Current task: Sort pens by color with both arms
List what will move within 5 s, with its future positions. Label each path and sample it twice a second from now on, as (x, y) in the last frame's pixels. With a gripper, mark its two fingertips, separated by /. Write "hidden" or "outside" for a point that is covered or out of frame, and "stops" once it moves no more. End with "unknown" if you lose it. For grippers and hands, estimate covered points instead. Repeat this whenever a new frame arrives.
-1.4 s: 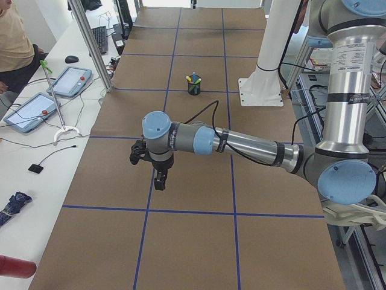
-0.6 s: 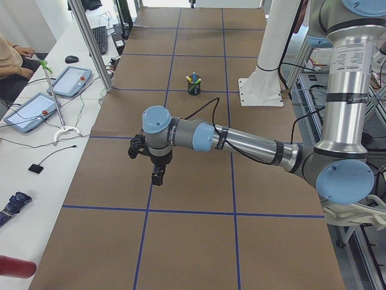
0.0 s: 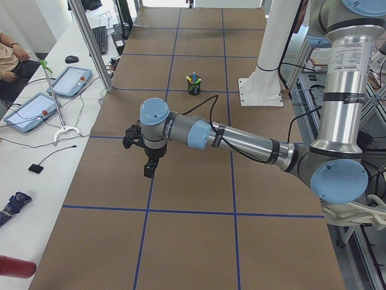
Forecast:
robot's left gripper: (151, 176)/(160, 157) (146, 169)/(156, 151) (145, 161)/(157, 145) (147, 160)/(158, 145) (147, 160)/(159, 145) (147, 161)/(159, 146) (148, 162)/(160, 146) (146, 166)/(158, 151) stops
robot's right gripper: (190, 9)/(187, 4) (185, 7)/(182, 3) (180, 11)/(175, 7) (175, 22)/(170, 19) (174, 32)/(168, 28) (175, 43)/(169, 38) (176, 54)/(170, 48) (185, 63)/(179, 57) (194, 67)/(187, 62) (198, 72)/(191, 68) (196, 74)/(193, 72)

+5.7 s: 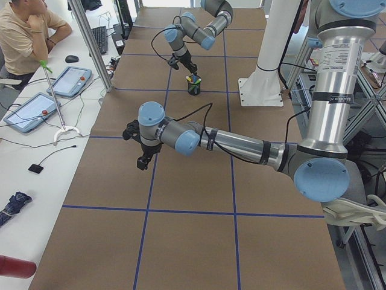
blue pen: (194, 83) (194, 83) (194, 83) (194, 83) (194, 83) (194, 83) (194, 82) (195, 82) (195, 81) (197, 74) (190, 66)
robot's right gripper: (195, 75)/(192, 73) (195, 74)/(193, 73) (194, 73)/(194, 73) (196, 74)/(193, 72) (199, 75)/(192, 71) (199, 76)/(194, 73) (199, 76)/(195, 74) (198, 75)/(196, 74) (198, 74)/(197, 73) (202, 66)/(200, 65) (198, 53)/(196, 52)

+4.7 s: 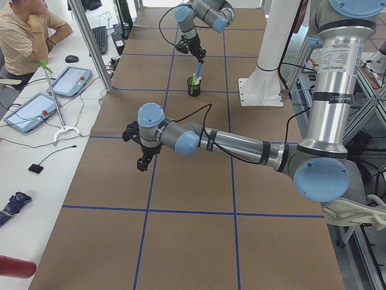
blue pen: (198, 71) (185, 63) (171, 56) (158, 53) (145, 55) (145, 57) (146, 59) (147, 65) (147, 72) (148, 76) (149, 79)
robot's right gripper: (202, 60)/(200, 60) (194, 49)/(192, 48) (180, 45)/(180, 43) (164, 51)/(164, 49) (150, 54)/(150, 52) (148, 52)/(149, 51) (153, 59)/(153, 58) (153, 66)/(153, 65) (155, 75)/(155, 73) (156, 78)/(156, 76) (157, 81)/(158, 77)

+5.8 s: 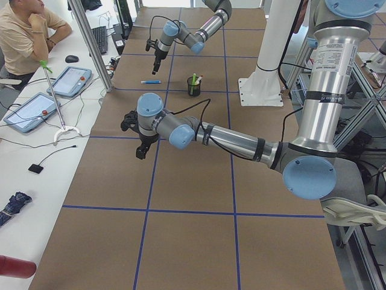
robot's left gripper: (143, 156)/(154, 141) (146, 136)/(153, 121) (154, 108)/(159, 95) (167, 89)/(171, 78) (181, 78)/(184, 68) (193, 78)/(195, 70) (199, 77)/(200, 72) (200, 79)/(201, 73) (202, 79)/(203, 74) stops
robot's right gripper: (153, 74)/(154, 66) (151, 63)/(153, 55) (151, 49)/(151, 42) (154, 40)/(154, 33) (159, 33)/(158, 27) stops

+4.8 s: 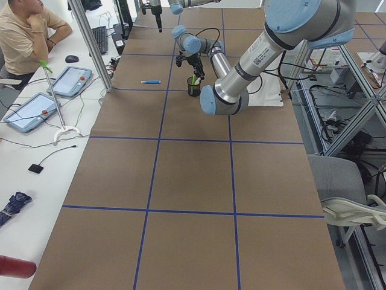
white marker with red cap: (195, 85) (196, 81) (197, 78) (197, 74) (195, 69) (193, 64) (181, 64) (168, 67) (157, 74) (151, 78) (147, 81)
robot's left gripper: (203, 80)/(204, 76) (203, 78)/(204, 76) (205, 74)/(205, 72) (209, 67)/(209, 66) (211, 62)/(211, 60) (202, 61)/(203, 59) (191, 62)/(191, 60) (178, 68)/(179, 66) (167, 76)/(167, 74) (159, 80)/(159, 78) (154, 83)/(154, 82)

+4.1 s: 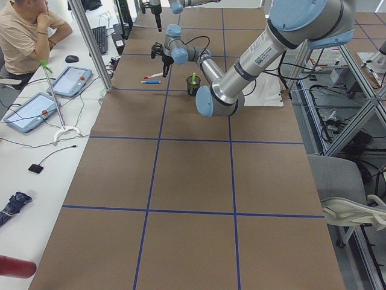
white marker with red cap: (154, 76) (150, 79) (146, 82) (144, 85) stops
robot's left gripper: (164, 77)/(165, 75) (157, 81)/(157, 79) (153, 84)/(154, 83) (152, 87)/(153, 85) (151, 88)/(154, 82) (148, 85)/(151, 77) (148, 79)/(151, 70) (153, 74)/(157, 65) (156, 82)/(161, 73) (156, 91)/(163, 82) (151, 104)/(160, 94)
robot's right gripper: (160, 31)/(159, 25) (160, 32)/(159, 25) (160, 32)/(159, 26) (160, 33)/(159, 26) (160, 33)/(158, 26) (159, 32)/(158, 26) (158, 32)/(157, 26) (157, 31)/(156, 25) (158, 31)/(158, 25) (160, 35)/(162, 29) (164, 42)/(166, 36)

